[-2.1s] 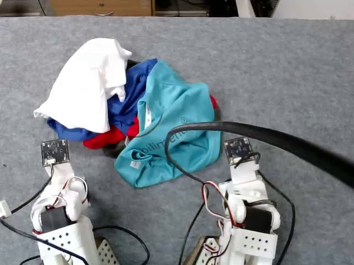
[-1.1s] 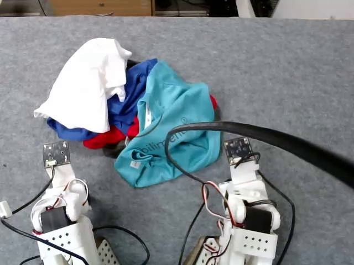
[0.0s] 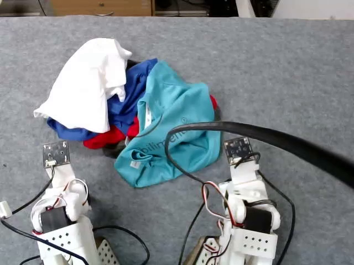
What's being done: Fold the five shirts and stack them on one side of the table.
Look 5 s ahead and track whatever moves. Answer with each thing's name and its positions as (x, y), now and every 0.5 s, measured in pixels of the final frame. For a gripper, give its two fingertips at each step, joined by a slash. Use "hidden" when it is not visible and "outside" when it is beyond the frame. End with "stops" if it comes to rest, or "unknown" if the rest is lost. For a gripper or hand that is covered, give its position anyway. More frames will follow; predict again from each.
teal shirt: (171, 128) (171, 128) (171, 128) (171, 128) (171, 128) (171, 128) (171, 128) (171, 128) (171, 128) (171, 128) (163, 128)
white shirt: (88, 87) (88, 87) (88, 87) (88, 87) (88, 87) (88, 87) (88, 87) (88, 87) (88, 87) (90, 88) (82, 83)
blue shirt: (113, 105) (113, 105) (113, 105) (113, 105) (113, 105) (113, 105) (113, 105) (113, 105) (113, 105) (113, 105) (105, 100)
red shirt: (138, 125) (138, 125) (138, 125) (138, 125) (138, 125) (138, 125) (138, 125) (138, 125) (138, 125) (138, 125) (125, 121)
dark olive shirt: (127, 113) (127, 113) (127, 113) (127, 113) (127, 113) (127, 113) (127, 113) (127, 113) (127, 113) (127, 113) (121, 110)
left gripper: (76, 193)/(81, 193) (54, 145)/(58, 145) (17, 96)/(21, 95) (34, 107)/(38, 107) (50, 119)/(55, 119) (62, 124)/(67, 124) (65, 121)/(70, 121) (74, 120)/(80, 120) (79, 113)/(91, 115) (91, 113)/(128, 112) (90, 108)/(114, 107)

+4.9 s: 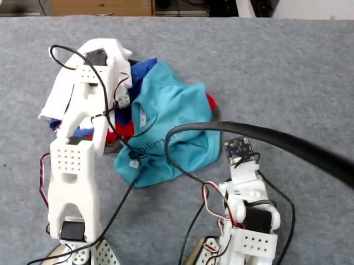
teal shirt: (169, 129) (139, 124) (126, 125) (128, 128) (129, 130) (129, 130) (130, 130) (130, 130) (153, 124) (173, 122) (178, 124)
white shirt: (90, 86) (53, 71) (6, 72) hidden hidden (3, 94) stops
blue shirt: (112, 103) (76, 92) (35, 102) (17, 118) (13, 124) (29, 115) (32, 113) stops
red shirt: (136, 121) (79, 121) (32, 136) (30, 143) (32, 147) (39, 148) (41, 148) stops
dark olive shirt: (126, 112) (100, 102) (69, 80) (61, 83) (58, 84) (63, 84) stops
left gripper: (101, 108)/(126, 108) (47, 108)/(66, 105) (0, 124)/(10, 119) outside outside (23, 108)/(61, 97) (25, 109)/(66, 100) (26, 110)/(72, 104) (27, 110)/(73, 104) (27, 105)/(75, 97) (30, 104)/(80, 94)
right gripper: (239, 185)/(244, 184) (239, 185)/(244, 184) (239, 185)/(244, 184) (227, 170)/(251, 159) (210, 151)/(245, 135) (185, 124)/(218, 110) (173, 129)/(198, 117) (165, 142)/(180, 132) (209, 125)/(219, 121) (237, 115)/(250, 113) (243, 128)/(260, 126)

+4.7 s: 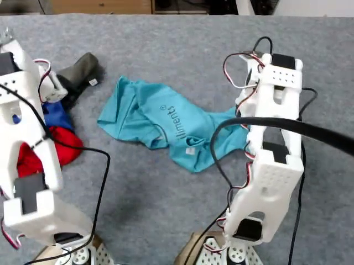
left gripper: (28, 102)/(76, 93) (31, 105)/(83, 96) (35, 112)/(90, 102) (41, 135)/(96, 122) (45, 150)/(99, 136) (46, 151)/(99, 138) (47, 152)/(96, 141) stops
right gripper: (241, 115)/(256, 113) (244, 137)/(263, 134) (246, 157)/(270, 153) (242, 167)/(277, 159) (240, 179)/(279, 168) (238, 187)/(276, 177) stops

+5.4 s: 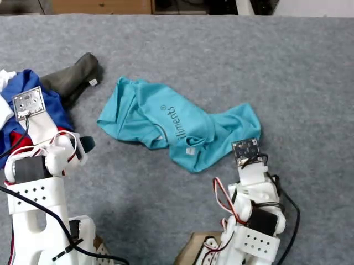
teal shirt: (178, 124) (178, 124) (178, 124) (178, 124) (178, 124) (178, 124) (178, 124) (178, 124) (179, 123) (193, 113) (212, 101)
blue shirt: (32, 113) (32, 113) (32, 113) (30, 111) (19, 109) (13, 112) (19, 115) (18, 114) (15, 115) stops
red shirt: (43, 148) (43, 148) (43, 148) (42, 146) (32, 144) (24, 148) (25, 154) stops
dark olive shirt: (65, 83) (65, 83) (65, 83) (65, 83) (60, 84) (56, 84) (56, 84) (48, 89) (43, 90) (46, 86) (45, 86)
left gripper: (47, 153)/(95, 142) (36, 133)/(87, 119) (32, 107)/(78, 93) (34, 111)/(68, 100) (18, 118)/(37, 111) (3, 108)/(19, 100) (31, 95)/(49, 87) (40, 99)/(58, 93) (25, 89)/(44, 81) (63, 76)/(89, 64) (111, 90)/(139, 79)
right gripper: (238, 187)/(276, 177) (238, 187)/(276, 177) (238, 187)/(276, 177) (239, 182)/(278, 173) (244, 168)/(290, 154) (237, 131)/(288, 107) (200, 96)/(239, 74) (169, 96)/(188, 86) (166, 98)/(173, 94) (196, 82)/(202, 80) (238, 70)/(244, 68)

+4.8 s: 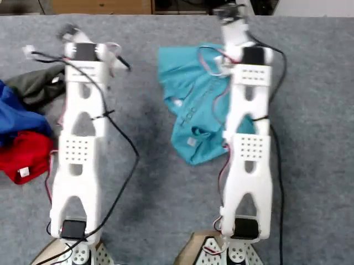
teal shirt: (208, 102) (217, 100) (217, 100) (217, 100) (217, 100) (217, 100) (217, 100) (203, 84) (198, 80) (212, 100) (236, 128)
left gripper: (100, 80)/(131, 69) (124, 102)/(149, 90) (114, 101)/(137, 91) (103, 100)/(124, 92) (94, 99)/(113, 93) (95, 100)/(105, 99) (95, 100)/(105, 99) (95, 100)/(105, 99) (95, 96)/(104, 94) (102, 92)/(111, 90) (121, 101)/(129, 100)
right gripper: (228, 69)/(233, 67) (250, 71)/(257, 70) (226, 78)/(237, 73) (203, 85)/(218, 77) (184, 88)/(204, 77) (184, 84)/(204, 73) (181, 99)/(188, 95) (190, 60)/(196, 56) (209, 29)/(216, 25) (243, 37)/(250, 34) (273, 81)/(280, 79)

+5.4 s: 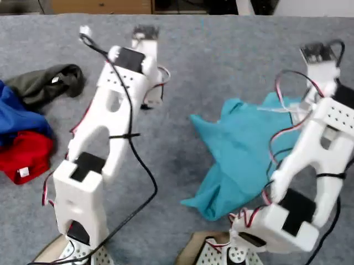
teal shirt: (256, 150) (253, 150) (252, 149) (256, 149) (267, 150) (277, 152) stops
left gripper: (137, 108)/(144, 108) (134, 115)/(140, 116) (128, 127)/(134, 128) (135, 144)/(141, 146) (164, 159)/(171, 162) (194, 175)/(201, 179) (196, 179)/(201, 184) (191, 181)/(196, 185) stops
right gripper: (298, 116)/(304, 116) (261, 114)/(278, 111) (240, 116)/(259, 112) (256, 124)/(269, 122) (293, 129)/(306, 129) (330, 134)/(342, 137) (310, 128)/(326, 128) (284, 121)/(301, 119) (285, 123)/(301, 121) (287, 125)/(300, 123) (287, 127)/(298, 125)

